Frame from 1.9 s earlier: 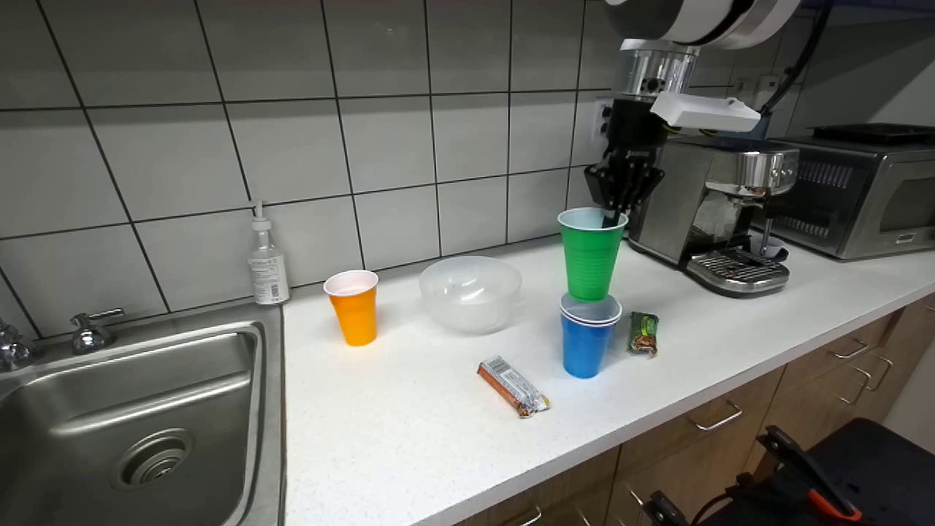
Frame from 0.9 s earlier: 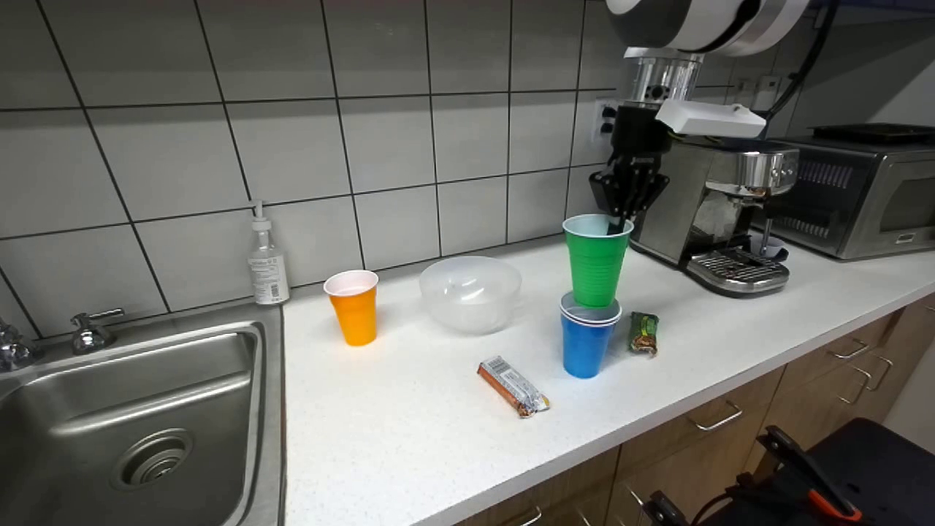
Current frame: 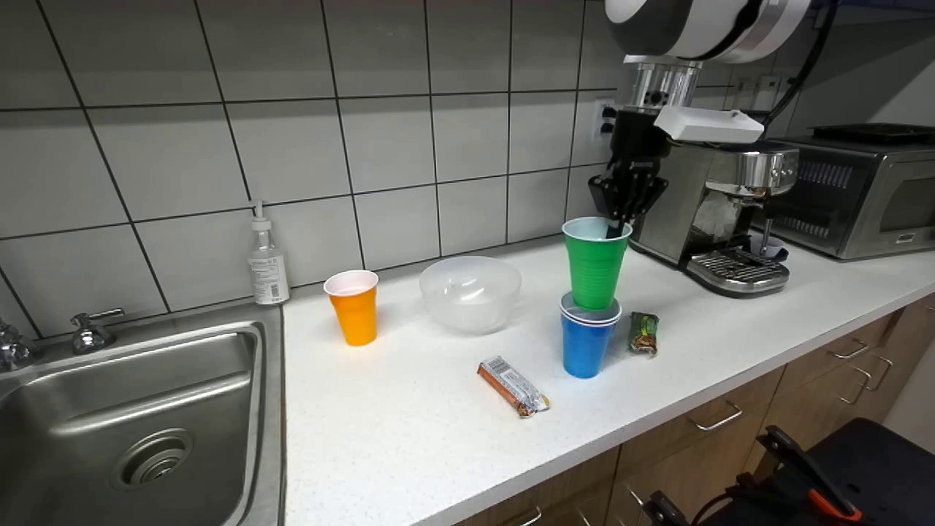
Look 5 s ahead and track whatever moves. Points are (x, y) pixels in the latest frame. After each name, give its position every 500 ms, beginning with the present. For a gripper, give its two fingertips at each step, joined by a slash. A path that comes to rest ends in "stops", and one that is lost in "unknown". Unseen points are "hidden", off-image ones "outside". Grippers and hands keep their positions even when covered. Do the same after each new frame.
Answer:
green plastic cup: (595, 263) (595, 267) (594, 271) (594, 275) (593, 280) (591, 290) (589, 300) (589, 306) (587, 322) stops
gripper: (616, 242)/(614, 242) (615, 245)/(613, 246) (615, 249)/(613, 249) (614, 254)/(612, 254) (613, 259)/(611, 260) (611, 270)/(609, 270) (609, 280)/(607, 281) (609, 287)/(607, 287) (610, 287)/(603, 289) (622, 281)/(591, 288) (623, 273)/(582, 282)

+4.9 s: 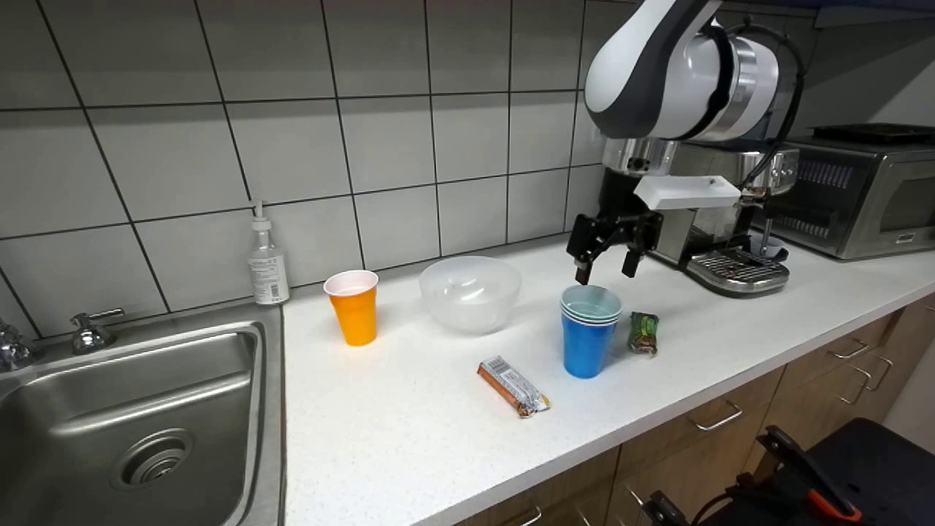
gripper: (625, 274)/(585, 283) (610, 267)/(569, 274) (585, 255)/(544, 261) (555, 251)/(513, 258) (526, 255)/(485, 264) (498, 256)/(458, 265) (477, 259)/(436, 268) stops

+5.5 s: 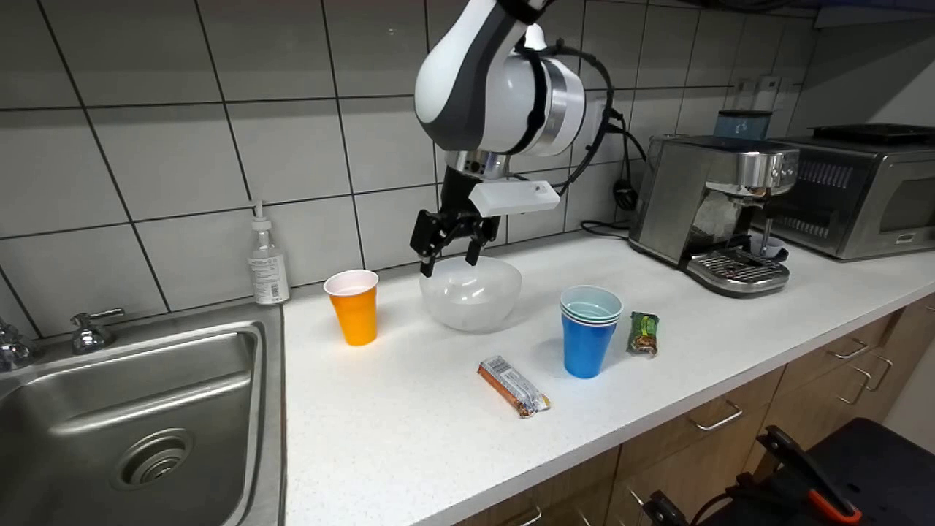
gripper: (468, 263)/(429, 275) (451, 264)/(413, 278) (435, 261)/(397, 275) (420, 256)/(383, 271) (407, 252)/(371, 268) (398, 258)/(363, 275) (395, 265)/(361, 283) (391, 271)/(360, 287) (380, 280)/(369, 286) (373, 283)/(371, 284) (369, 280)/(368, 281)

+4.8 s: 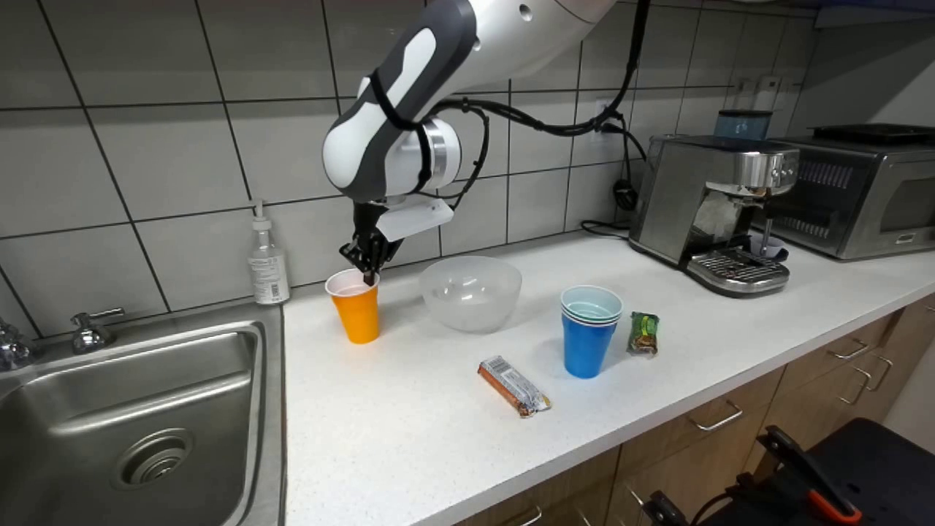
orange plastic cup: (355, 304) (352, 301) (352, 298) (359, 294) (369, 290) (387, 285) (411, 280) (436, 266) (466, 245) (495, 229) (519, 227)
gripper: (371, 282)/(369, 283) (366, 278)/(365, 279) (367, 274)/(365, 275) (375, 270)/(373, 271) (385, 268)/(383, 269) (402, 261)/(400, 262) (429, 255)/(427, 256) (452, 243)/(450, 244) (485, 216)/(483, 217) (512, 203)/(510, 204) (536, 198)/(534, 199)

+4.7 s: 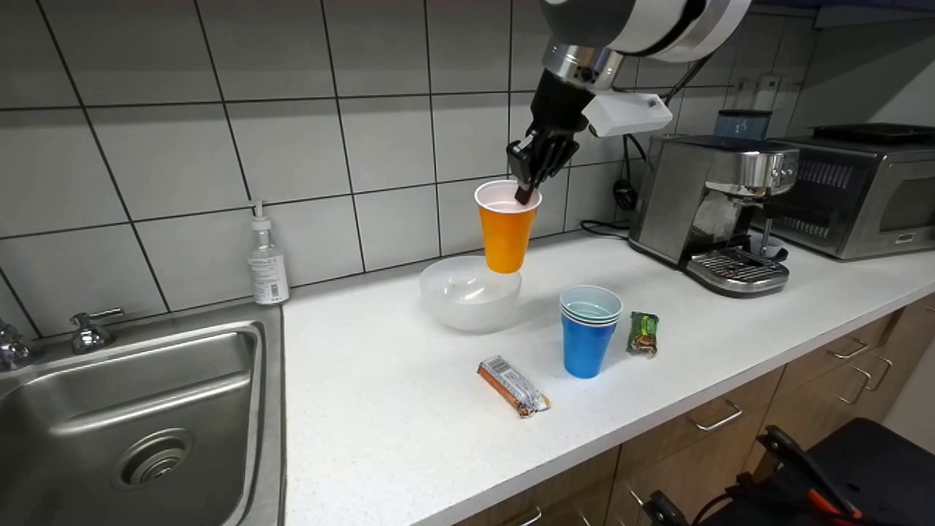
orange plastic cup: (507, 225) (529, 229) (551, 234) (569, 238) (580, 240) (591, 243) (596, 247) (599, 251) (603, 254) (602, 259) (599, 265)
gripper: (523, 200)/(522, 201) (547, 197)/(545, 198) (570, 206)/(568, 206) (587, 213)/(585, 213) (596, 214)/(594, 215) (609, 215)/(607, 216) (613, 220)/(612, 220) (617, 223)/(615, 223) (620, 226)/(618, 226) (620, 230)/(618, 231) (618, 238)/(616, 238)

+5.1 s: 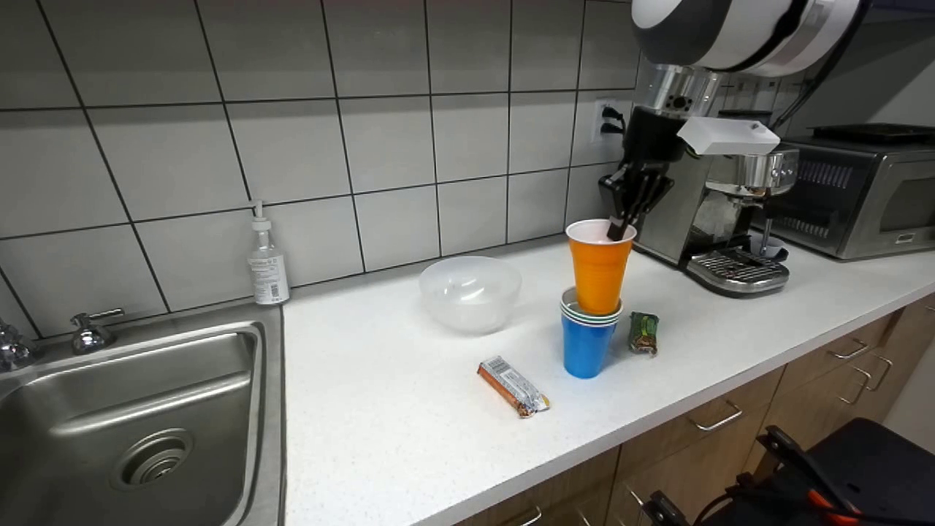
orange plastic cup: (599, 266) (595, 270) (594, 276) (593, 283) (592, 289) (592, 294) (591, 300) (589, 321) stops
gripper: (617, 238)/(615, 239) (614, 243)/(612, 243) (609, 250)/(607, 251) (609, 258)/(607, 259) (610, 265)/(608, 266) (609, 270)/(607, 271) (609, 274)/(607, 274) (616, 274)/(601, 277) (627, 266)/(594, 272) (624, 252)/(590, 260) (627, 238)/(595, 251)

